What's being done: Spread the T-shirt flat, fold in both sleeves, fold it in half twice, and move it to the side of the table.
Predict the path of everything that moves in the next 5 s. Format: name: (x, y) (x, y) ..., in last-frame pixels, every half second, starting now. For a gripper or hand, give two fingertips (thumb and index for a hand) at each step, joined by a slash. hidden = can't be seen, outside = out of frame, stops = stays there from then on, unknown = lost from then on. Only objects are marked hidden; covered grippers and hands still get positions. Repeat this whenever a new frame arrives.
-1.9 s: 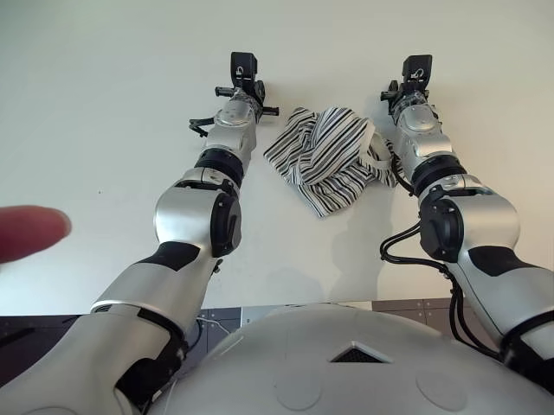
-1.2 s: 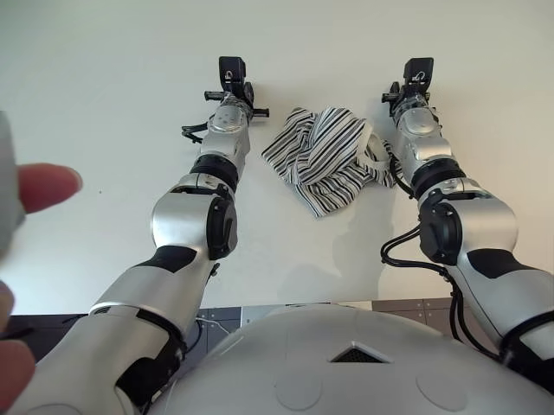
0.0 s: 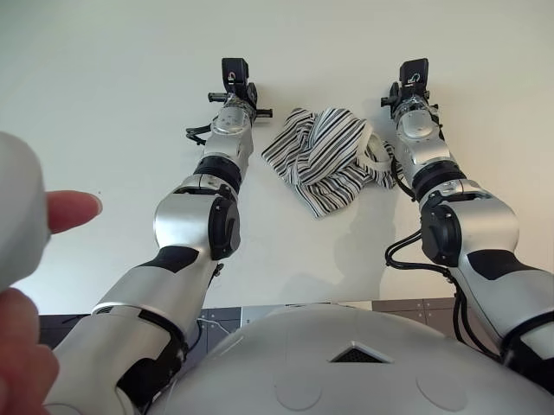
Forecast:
right gripper: (395, 83)/(406, 79) (395, 84)/(407, 79) (397, 86)/(408, 83) (409, 78)/(420, 74) outside outside outside outside outside outside outside
human hand: (0, 402)/(100, 206) (9, 404)/(107, 206) (13, 401)/(105, 201) (5, 401)/(68, 187) outside outside outside outside outside outside outside

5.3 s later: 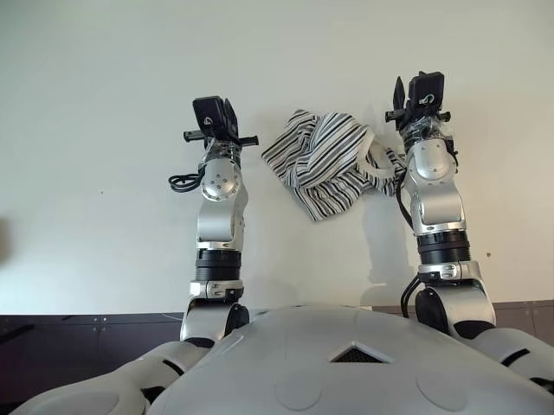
black and white striped T-shirt: (332, 163) (332, 163) (332, 163) (332, 163) (309, 184) (304, 190) (334, 172) (387, 143) (340, 170) (338, 158) (335, 146)
left gripper: (219, 98)/(227, 98) (213, 81)/(225, 80) (258, 97)/(268, 100) (303, 113)/(311, 121) (311, 160)/(318, 170) (303, 198)/(305, 211) (296, 187)/(298, 200) (292, 158)/(296, 170) (319, 169)/(322, 181) (305, 175)/(307, 187) (291, 182)/(292, 193)
right gripper: (399, 76)/(421, 71) (396, 99)/(416, 98) (377, 112)/(394, 102) (357, 125)/(372, 107) (353, 137)/(364, 119) (351, 146)/(361, 129) (356, 147)/(368, 132) (385, 115)/(403, 103) (340, 146)/(354, 130) (366, 132)/(377, 119) (391, 118)/(399, 109)

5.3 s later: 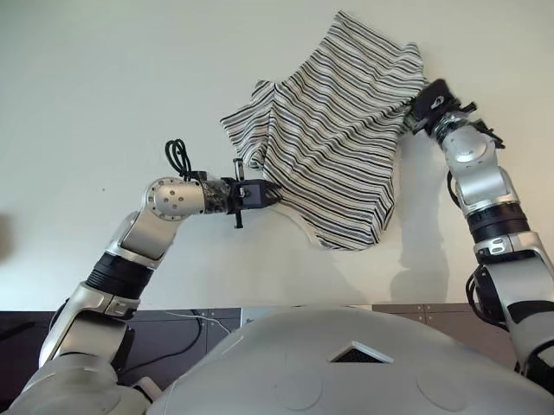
black and white striped T-shirt: (333, 138) (331, 128) (330, 126) (325, 130) (313, 127) (313, 127) (313, 127) (315, 126) (336, 93) (345, 73) (318, 123)
left gripper: (282, 186)/(283, 197) (283, 182)/(284, 193) (288, 120)/(294, 133) (235, 130)/(239, 138) (239, 121)/(248, 134) (206, 188)/(207, 198) (216, 166)/(217, 181) (230, 169)/(230, 181) (235, 173)/(234, 182) outside (121, 0)/(138, 9)
right gripper: (406, 110)/(413, 103) (404, 107)/(412, 99) (372, 140)/(385, 126) (374, 172)/(384, 156) (401, 170)/(417, 146) (381, 195)/(378, 214) (386, 189)/(387, 207) (387, 188)/(390, 201) (392, 181)/(395, 192) outside (493, 65)/(511, 48)

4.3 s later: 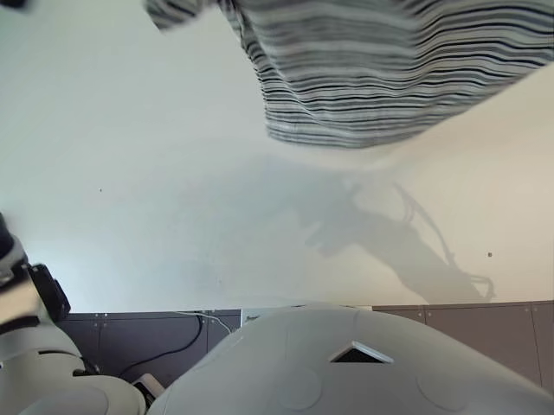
black and white striped T-shirt: (364, 43) (317, 119) (349, 89) (338, 88) (335, 102) (334, 112) (325, 108) (325, 97) (325, 86) (325, 79) (324, 86)
left gripper: outside (121, 0)/(138, 9) outside outside outside (236, 8)/(248, 10) (210, 43)/(226, 48) (229, 49)/(246, 61) (249, 55)/(266, 74) (264, 71)/(281, 96) (261, 127)/(273, 151)
right gripper: outside (493, 65)/(511, 48) outside outside outside (434, 11)/(444, 10) (418, 58)/(437, 51) (407, 65)/(429, 55) (396, 72)/(420, 59) (384, 86)/(410, 70) (372, 125)/(394, 106)

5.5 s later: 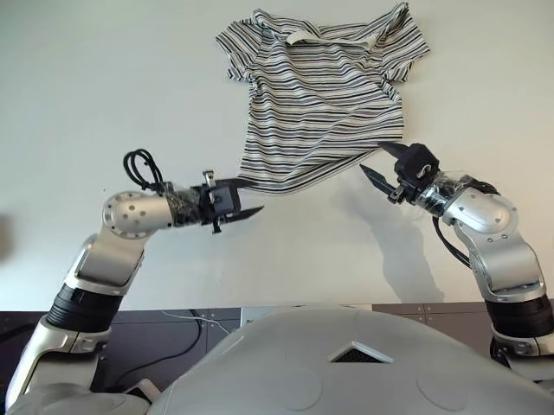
black and white striped T-shirt: (322, 93) (321, 93) (316, 83) (316, 84) (316, 85) (315, 86) (315, 83) (315, 81) (322, 111) (325, 127) (318, 117)
left gripper: (259, 182)/(265, 207) (281, 124)/(291, 145) (270, 117)/(280, 139) (269, 114)/(280, 136) (269, 120)/(280, 141) (268, 125)/(280, 146) (267, 122)/(279, 143) (267, 120)/(279, 141) (266, 121)/(279, 143) (269, 137)/(279, 158) (263, 138)/(272, 159)
right gripper: (359, 164)/(377, 143) (394, 116)/(413, 102) (387, 68)/(403, 61) (349, 130)/(364, 115) (350, 155)/(363, 136) (350, 161)/(361, 144) (341, 140)/(353, 127) (342, 121)/(354, 110) (349, 193)/(360, 178) (355, 184)/(368, 170) (360, 152)/(376, 140)

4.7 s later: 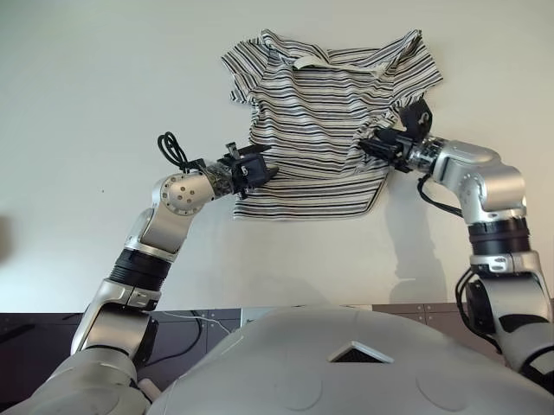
black and white striped T-shirt: (324, 124) (314, 112) (308, 104) (307, 104) (309, 111) (313, 142) (321, 173) (322, 183) (319, 222) (319, 219) (320, 215)
left gripper: (272, 147)/(280, 168) (257, 132)/(267, 153) (249, 123)/(259, 144) (249, 121)/(260, 142) (254, 133)/(264, 153) (266, 177)/(275, 197) (270, 195)/(279, 216) (270, 140)/(278, 162) (279, 143)/(286, 167) (286, 142)/(292, 165) (292, 141)/(298, 164)
right gripper: (357, 144)/(372, 131) (362, 158)/(379, 145) (361, 161)/(378, 148) (351, 148)/(365, 132) (365, 167)/(377, 146) (396, 201)/(410, 180) (395, 216)/(407, 196) (360, 158)/(375, 139) (362, 169)/(372, 146) (343, 187)/(352, 164) (324, 206)/(332, 183)

